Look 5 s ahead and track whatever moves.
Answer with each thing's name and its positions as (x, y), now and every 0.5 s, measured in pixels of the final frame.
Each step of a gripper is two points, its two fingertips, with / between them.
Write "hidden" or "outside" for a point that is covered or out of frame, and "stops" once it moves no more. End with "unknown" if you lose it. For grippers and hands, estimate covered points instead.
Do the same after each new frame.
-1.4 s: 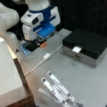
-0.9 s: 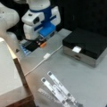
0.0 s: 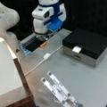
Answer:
robot gripper: (47, 39)/(58, 31) (57, 42)/(67, 34) (67, 46)/(76, 37) (72, 48)/(80, 38) (72, 50)/(79, 40) (71, 54)/(78, 44) (72, 56)/(78, 45) (74, 57)/(80, 47) (76, 58)/(81, 48) (77, 57)/(82, 49) (79, 57)/(83, 49)

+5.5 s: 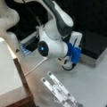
black hinged box lid with grey lining: (87, 40) (87, 40) (87, 40) (87, 38) (87, 34) (88, 29) (90, 25) (92, 22) (93, 21) (94, 20) (95, 20)
robot gripper: (80, 54)/(81, 52) (81, 52)/(81, 50) (81, 50)/(82, 49) (82, 47)/(82, 45) (84, 37)/(85, 35) (86, 27)/(87, 26) (90, 18)/(91, 16) (92, 13)/(93, 11) (94, 10)/(95, 8) (96, 8)/(96, 6) (96, 7)/(97, 5)

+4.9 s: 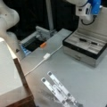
robot gripper: (96, 7)/(97, 5) (96, 9)/(98, 3) (90, 12)/(95, 4) (83, 17)/(90, 7) (74, 22)/(82, 13) (63, 23)/(72, 14) (51, 23)/(61, 16) (44, 26)/(54, 19) (39, 30)/(49, 23) (36, 33)/(47, 26) (35, 36)/(45, 29)

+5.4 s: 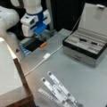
robot gripper: (36, 40)/(45, 32) (37, 42)/(47, 35) (42, 45)/(49, 39) (45, 46)/(49, 43) (47, 47)/(48, 46) (47, 50)/(49, 49) (48, 52)/(49, 51) (48, 54)/(49, 53) (48, 56)/(50, 55) (48, 55)/(49, 54) (47, 52)/(48, 51)

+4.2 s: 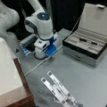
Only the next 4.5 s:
robot gripper: (48, 56)/(50, 55) (48, 54)/(49, 53) (47, 51)/(48, 50) (46, 49)/(47, 47) (42, 46)/(48, 42) (40, 45)/(49, 39) (39, 43)/(51, 35) (43, 42)/(55, 34) (52, 46)/(64, 37) (54, 46)/(66, 37)

